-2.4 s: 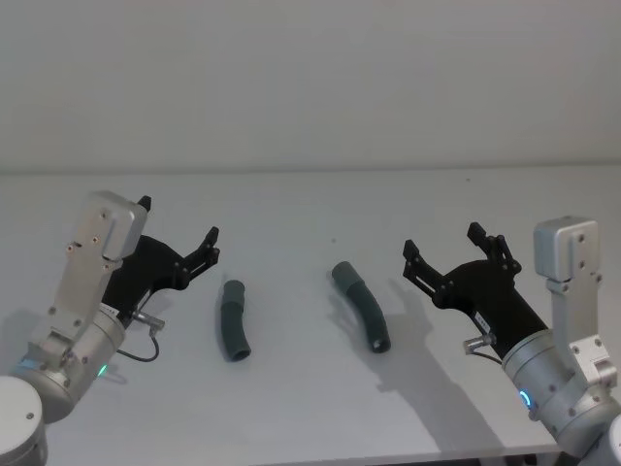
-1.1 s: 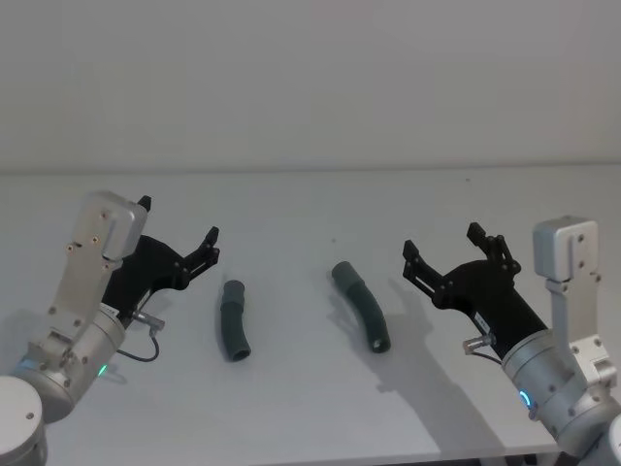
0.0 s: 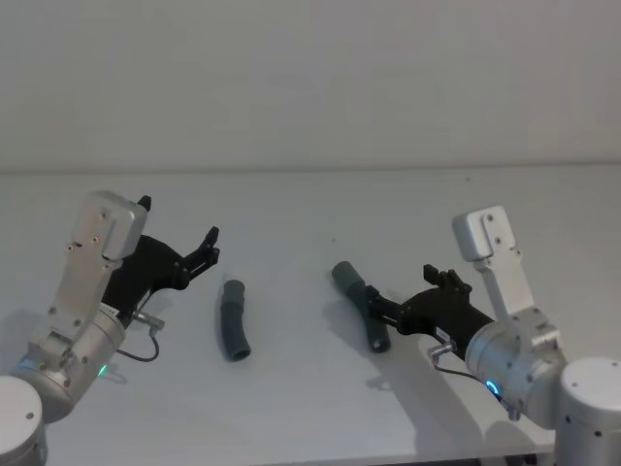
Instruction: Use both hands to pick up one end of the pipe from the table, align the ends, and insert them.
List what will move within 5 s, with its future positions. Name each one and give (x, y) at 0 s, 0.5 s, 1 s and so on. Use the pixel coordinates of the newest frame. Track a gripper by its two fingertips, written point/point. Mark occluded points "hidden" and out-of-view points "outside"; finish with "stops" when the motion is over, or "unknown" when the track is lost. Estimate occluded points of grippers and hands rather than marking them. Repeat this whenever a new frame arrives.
gray hose with open socket: (365, 305) (365, 305) (365, 305) (366, 305) (367, 305) (372, 297) (377, 276) (382, 250) (388, 232) (400, 257) (404, 278)
robot's right gripper: (369, 291)/(424, 269) (357, 296)/(410, 276) (348, 302)/(399, 281) (350, 309)/(390, 289) (361, 306)/(377, 297) (366, 300)/(378, 294) (367, 262)/(379, 255) (370, 235)/(381, 224) (387, 240)/(394, 225) (402, 270)/(405, 253) (407, 287)/(408, 269)

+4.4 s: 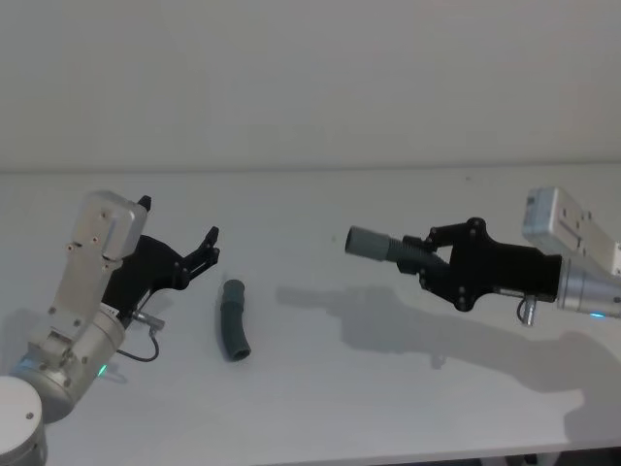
gray hose with open socket: (399, 251) (404, 278) (407, 279) (410, 281) stops
robot's left gripper: (150, 199)/(214, 230) (150, 199)/(214, 230) (150, 199)/(214, 230) (154, 153)/(221, 182) (195, 121)/(269, 139) (216, 143)/(293, 153) (210, 167)/(288, 177) (221, 187)/(296, 200) (220, 222)/(292, 235) (214, 241)/(286, 254) (205, 263)/(277, 275)
robot's right gripper: (400, 263)/(404, 246) (406, 286)/(407, 268) (411, 289)/(413, 271) stops

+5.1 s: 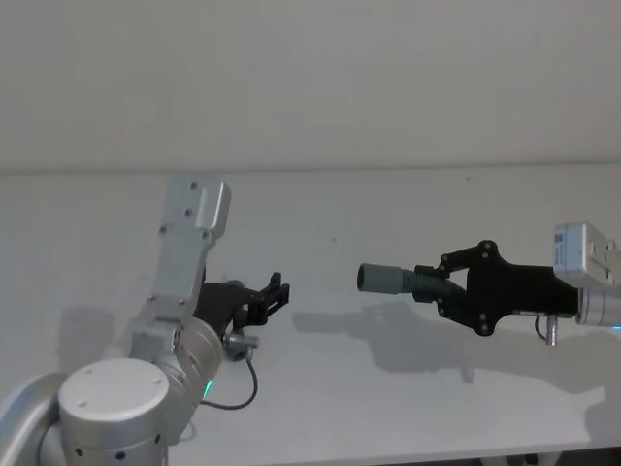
gray hose with white connector: (233, 316) (233, 316) (233, 316) (233, 316) (233, 316) (233, 316) (233, 316) (233, 316) (238, 316) (247, 316) (254, 302)
robot's left gripper: (203, 267)/(274, 279) (188, 286)/(259, 294) (181, 293)/(250, 297) (185, 298)/(251, 299) (194, 294)/(258, 297) (202, 293)/(265, 298) (213, 297)/(276, 304) (217, 303)/(278, 312) (227, 307)/(276, 318) (243, 313)/(262, 318) (241, 308)/(259, 314)

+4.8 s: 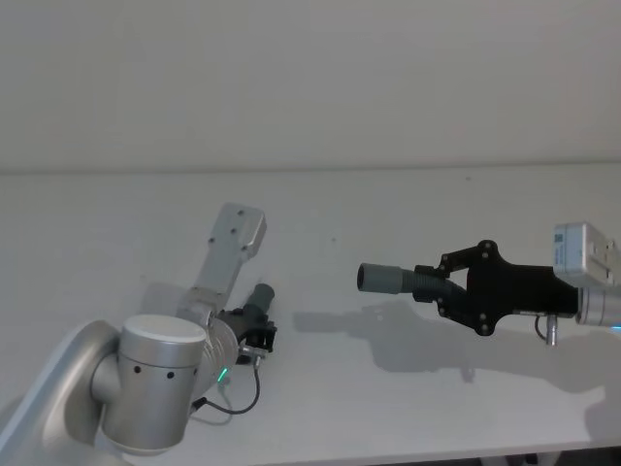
gray hose with white connector: (252, 317) (257, 281) (262, 246) (267, 211) (247, 199) (237, 197) (241, 212) (245, 227) (252, 239) (263, 249) (273, 258)
robot's left gripper: (242, 313)/(260, 319) (243, 284)/(260, 291) (254, 237)/(271, 246) (256, 208)/(270, 218) (241, 193)/(251, 205) (224, 187)/(230, 200) (231, 195)/(235, 208) (243, 218)/(247, 232) (248, 237)/(251, 250) (262, 246)/(263, 259) (270, 255)/(271, 268)

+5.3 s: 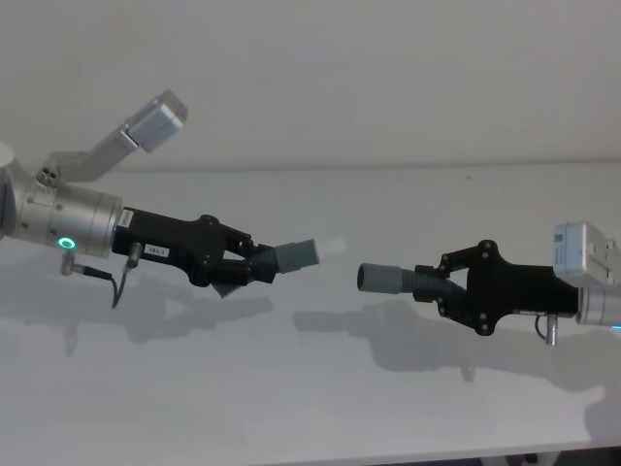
gray hose with white connector: (278, 261) (278, 269) (278, 278) (278, 286) (277, 295) (278, 298) (278, 292) (281, 287) (287, 286) (293, 284) (296, 283)
robot's left gripper: (275, 258)/(275, 271) (277, 263)/(277, 276) (276, 275)/(276, 288) (277, 291)/(277, 304) (275, 298)/(275, 311) (275, 295)/(275, 308) (277, 289)/(276, 301) (281, 284)/(280, 296) (286, 281)/(286, 294) (292, 281)/(292, 293) (295, 280)/(296, 293)

